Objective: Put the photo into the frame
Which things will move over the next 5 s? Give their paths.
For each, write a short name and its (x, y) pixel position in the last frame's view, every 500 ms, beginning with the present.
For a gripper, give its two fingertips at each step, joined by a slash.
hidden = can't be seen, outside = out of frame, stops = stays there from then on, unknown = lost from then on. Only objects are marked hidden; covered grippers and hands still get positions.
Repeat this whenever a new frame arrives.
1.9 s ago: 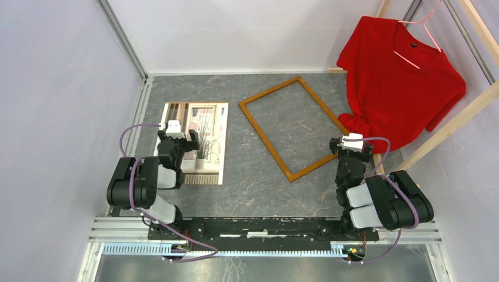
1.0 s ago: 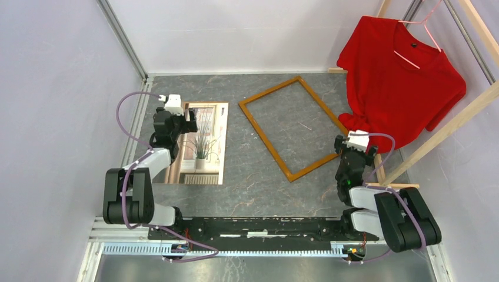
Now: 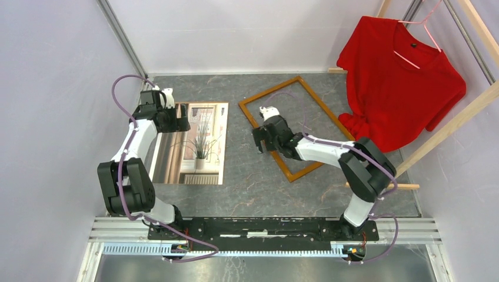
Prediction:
wooden picture frame: (295, 125) (294, 126) (291, 128) (276, 127) (259, 131) (243, 135) (239, 134) (246, 131) (254, 130) (246, 130) (238, 131)
robot's left gripper: (170, 129)/(189, 127) (171, 135)/(190, 134) (180, 137)/(199, 137) (183, 134)/(202, 136) (189, 127)/(208, 128) (188, 116)/(207, 117) (191, 113)/(210, 112) (201, 108)/(219, 107) (214, 108)/(232, 107) (203, 101)/(222, 100) (199, 104)/(218, 104)
robot's right gripper: (259, 145)/(277, 138) (256, 151)/(271, 144) (266, 150)/(268, 149) (250, 137)/(253, 136) (233, 130)/(236, 131) (219, 126)/(222, 127) (216, 122)/(222, 126) (212, 116)/(226, 118) (221, 131)/(227, 132) (216, 116)/(219, 117) (210, 119)/(212, 122)

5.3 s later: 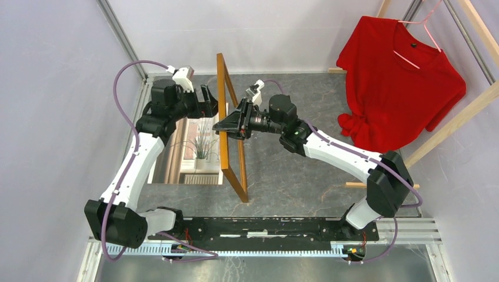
wooden picture frame: (232, 132) (241, 131) (251, 131) (259, 133) (267, 138) (275, 144) (276, 146) (277, 147) (278, 147) (278, 147) (282, 145)
robot's left gripper: (203, 105)/(221, 105) (216, 105)/(234, 107) (218, 108)/(237, 109) (210, 128)/(229, 132) (204, 138)/(222, 147) (205, 139)/(223, 149) (206, 137)/(223, 147) (207, 135)/(224, 145) (194, 121)/(213, 129) (136, 131)/(158, 133) (132, 143)/(154, 144)
robot's right gripper: (214, 127)/(217, 132) (226, 120)/(238, 125) (244, 112)/(257, 111) (272, 116)/(277, 115) (297, 123)/(303, 123) (311, 142)/(316, 142) (312, 149)/(316, 148) (310, 146)/(324, 143) (288, 132)/(303, 130) (230, 145)/(245, 138) (239, 146)/(248, 144)

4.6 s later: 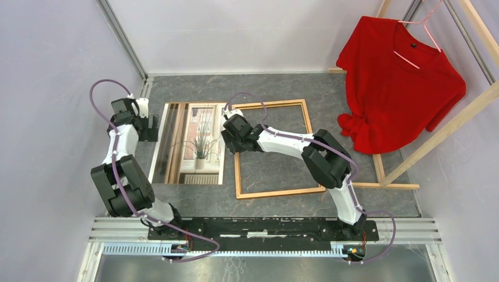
robot's left gripper: (133, 137)/(154, 138) (131, 144)/(153, 145) (126, 141)/(148, 141) (123, 141)/(145, 141) (128, 142)/(149, 142) (136, 144)/(157, 144) (137, 144)/(158, 144) stops
robot's right gripper: (232, 148)/(246, 143) (241, 145)/(252, 143) (228, 134)/(247, 131) (215, 149)/(234, 146) (215, 147)/(232, 146) (213, 146)/(230, 147) (214, 144)/(229, 147) (211, 148)/(227, 147) (202, 149)/(219, 144) (215, 150)/(227, 155) (212, 146)/(220, 153)

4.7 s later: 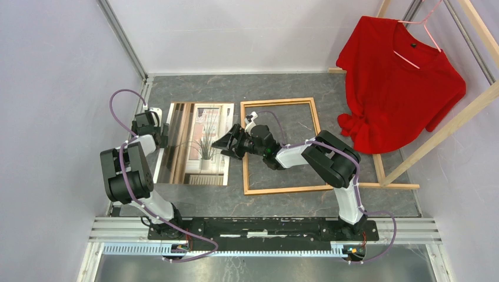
clear plastic sheet: (196, 143) (196, 143) (196, 143) (197, 143) (198, 143) (198, 143) (198, 143) (198, 143) (219, 141) (249, 139) (267, 139)
robot's left gripper: (140, 142)/(160, 143) (140, 142)/(160, 143) (140, 142)/(160, 143) (140, 141)/(160, 143) (141, 141)/(161, 143) (141, 141)/(161, 143) (141, 141)/(161, 143) (141, 141)/(161, 143) (140, 144)/(160, 146) (140, 131)/(162, 135) (188, 129)/(205, 141)
robot's right gripper: (213, 146)/(221, 152) (217, 153)/(226, 159) (220, 154)/(231, 158) (223, 143)/(239, 147) (225, 136)/(242, 141) (227, 133)/(236, 138) (224, 127)/(234, 130) (217, 129)/(226, 133) (218, 127)/(218, 127) (260, 107)/(260, 107) (293, 126)/(295, 126)

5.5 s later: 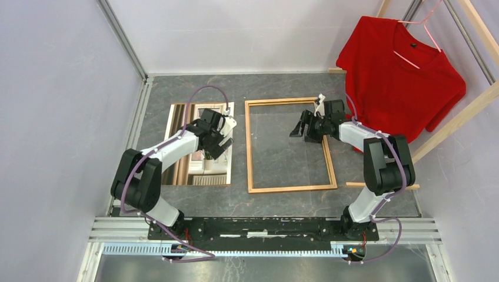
wooden picture frame: (288, 144) (288, 144) (288, 144) (288, 144) (288, 144) (288, 144) (288, 144) (288, 144) (283, 144) (275, 143) (268, 143)
photo of a potted plant: (198, 143) (198, 143) (198, 143) (198, 143) (198, 143) (195, 143) (186, 141) (177, 141) stops
clear plastic sheet: (269, 142) (270, 146) (269, 149) (277, 136) (288, 123) (293, 126) (293, 126) (296, 125) (291, 129) (281, 134) (273, 135)
robot's left gripper: (202, 138)/(216, 152) (205, 141)/(219, 156) (205, 139)/(219, 153) (201, 135)/(216, 149) (211, 130)/(226, 143) (223, 129)/(237, 143) (198, 125)/(214, 136) (234, 121)/(250, 131) (240, 132)/(250, 138) (230, 133)/(239, 139) (227, 132)/(233, 137)
robot's right gripper: (291, 135)/(303, 139) (293, 152)/(305, 158) (291, 166)/(298, 171) (294, 160)/(294, 160) (312, 116)/(312, 116) (313, 123)/(313, 123) (313, 126)/(313, 126) (319, 123)/(319, 123) (318, 128)/(318, 128) (311, 135)/(311, 135) (303, 138)/(303, 138)

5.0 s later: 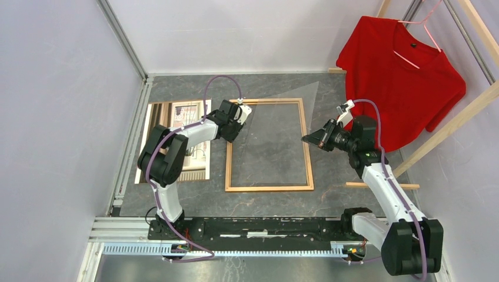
clear plastic sheet: (272, 135) (271, 134) (273, 130) (256, 122) (255, 126) (260, 135) (264, 143) (264, 144) (264, 145) stops
robot's left gripper: (227, 132)/(233, 137) (225, 133)/(231, 138) (219, 125)/(234, 136) (177, 111)/(197, 116) (173, 123)/(192, 128) (174, 128)/(193, 133) (178, 129)/(197, 135) stops
robot's right gripper: (302, 138)/(302, 138) (302, 137)/(302, 137) (301, 137)/(301, 137) (275, 115)/(275, 115) (277, 143)/(277, 143) (285, 147)/(285, 147) (288, 149)/(288, 149) (289, 151)/(289, 151) (290, 153)/(290, 153) (292, 154)/(292, 154) (293, 155)/(293, 155)

